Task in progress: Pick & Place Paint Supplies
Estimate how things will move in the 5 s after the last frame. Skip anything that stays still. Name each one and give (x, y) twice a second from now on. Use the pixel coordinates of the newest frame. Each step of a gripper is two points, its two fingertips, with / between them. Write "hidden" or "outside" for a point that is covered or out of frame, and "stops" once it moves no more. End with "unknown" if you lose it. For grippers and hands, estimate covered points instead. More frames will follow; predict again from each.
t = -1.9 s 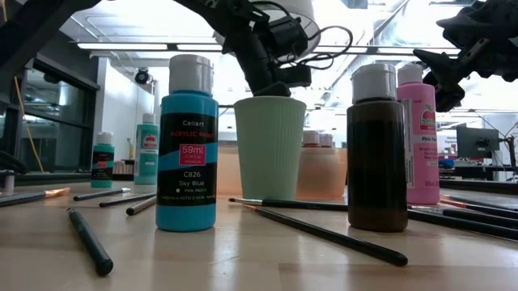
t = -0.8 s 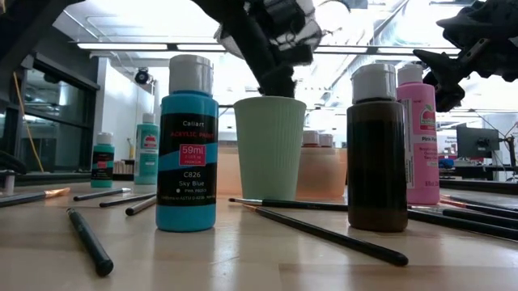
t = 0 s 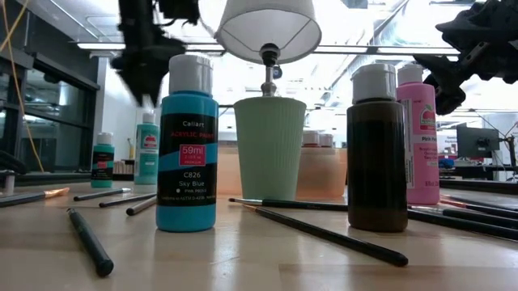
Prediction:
small teal paint bottle with black label: (103, 160) (103, 160) (103, 160) (103, 160) (114, 146) (133, 121) hidden hidden hidden hidden (297, 159)
robot's left gripper: (140, 92)/(153, 93) (103, 107)/(114, 113) (106, 120)/(117, 126) (104, 121)/(109, 124) (105, 119)/(109, 121) (134, 85)/(137, 84) (196, 81)/(197, 79) (251, 93)/(249, 92) (278, 113)/(276, 114) (286, 114)/(282, 116) (294, 116)/(286, 119)

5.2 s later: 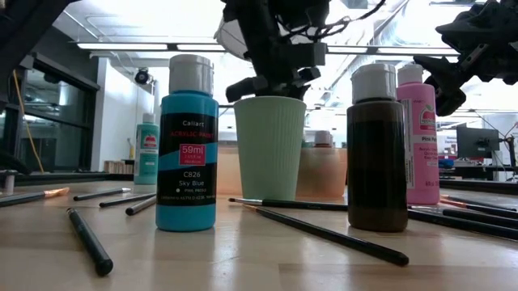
robot's left gripper: (299, 119)/(291, 123) (297, 120)/(289, 123) (301, 118)/(286, 125) (271, 91)/(261, 93) (184, 83)/(182, 79) (50, 63)/(59, 58) outside outside outside outside outside

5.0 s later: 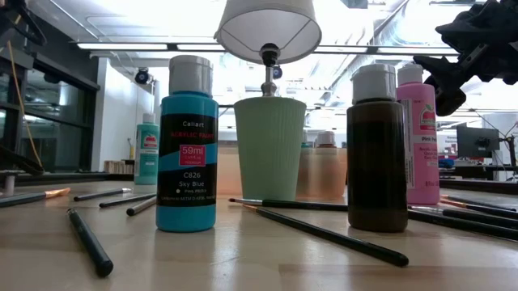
magenta paint bottle with black label: hidden hidden hidden (159, 79) (226, 88) (236, 92) (257, 92) (260, 92) stops
robot's left gripper: outside outside (36, 21)/(37, 8) (167, 44)/(174, 36) (224, 60)/(230, 54) (231, 65)/(234, 59) (249, 62)/(249, 58) (251, 61)/(250, 57) stops
robot's right gripper: (435, 34)/(416, 59) (435, 34)/(416, 59) (435, 34)/(416, 59) (432, 36)/(413, 60) (432, 27)/(412, 51) (389, 15)/(380, 36) (312, 30)/(313, 43) (261, 43)/(270, 53) (253, 66)/(266, 77) (249, 70)/(258, 78) (249, 67)/(255, 73)

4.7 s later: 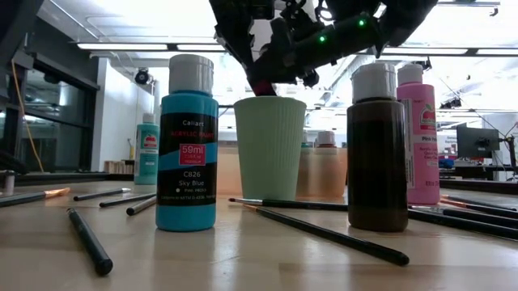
magenta paint bottle with black label: (263, 92) (263, 93) (271, 99) (252, 99) (248, 96) (247, 96) (245, 96) hidden hidden hidden hidden
robot's left gripper: (254, 59)/(253, 55) (250, 62)/(249, 55) (241, 50)/(242, 42) (231, 67)/(236, 59) (242, 66)/(244, 52) (243, 61)/(243, 53) (242, 62)/(242, 55) (246, 77)/(246, 72) (266, 102)/(265, 99) (273, 122)/(272, 122) (274, 127)/(273, 127)
robot's right gripper: (249, 68)/(256, 73) (251, 68)/(257, 75) (262, 82)/(270, 89) (243, 78)/(251, 86) (239, 76)/(247, 84) (236, 69)/(243, 77) (235, 66)/(246, 78) (274, 60)/(286, 83) (314, 31)/(324, 53) stops

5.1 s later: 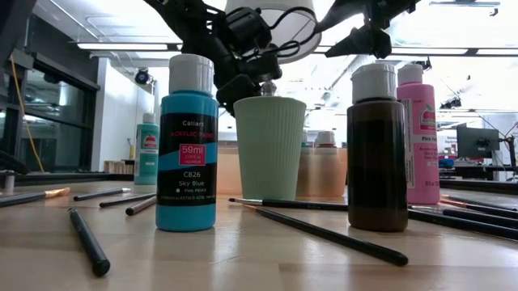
dark brown paint bottle: (376, 149) (376, 149) (376, 149) (376, 149) (376, 149) (376, 149) (376, 149) (376, 149) (376, 149) (376, 149) (365, 120)
robot's left gripper: (274, 128)/(273, 128) (266, 131)/(264, 131) (240, 92)/(240, 90) (202, 50)/(205, 42) (173, 27)/(177, 17) (155, 23)/(156, 12) (154, 22)/(153, 12) stops
robot's right gripper: (317, 30)/(327, 53) (317, 31)/(327, 53) (321, 33)/(330, 57) (332, 7)/(330, 42) outside/(351, 6) outside/(350, 25) outside/(351, 59) outside/(365, 17) (426, 11)/(356, 63) (398, 50)/(346, 84) (389, 74)/(354, 95)

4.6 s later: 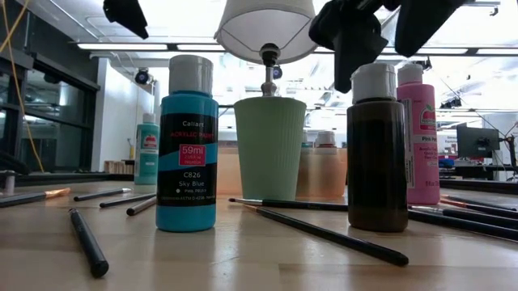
dark brown paint bottle: (376, 149) (362, 113) (347, 78) (321, 44) (297, 75) (295, 107) (297, 138) (301, 157) (303, 163) stops
robot's left gripper: (151, 23)/(150, 12) (150, 24)/(150, 13) (150, 24)/(150, 13) (151, 24)/(151, 13) (149, 26)/(153, 15) (149, 27)/(155, 18) (158, 7)/outside (153, 2)/outside stops
robot's right gripper: (396, 55)/(346, 87) (391, 75)/(358, 94) (387, 54)/(371, 74) outside/(322, 15) (302, 46)/(308, 54) (301, 81)/(307, 84) (296, 112)/(303, 115) (297, 132)/(307, 134) (299, 134)/(310, 136) (299, 130)/(318, 134) (303, 102)/(321, 110)

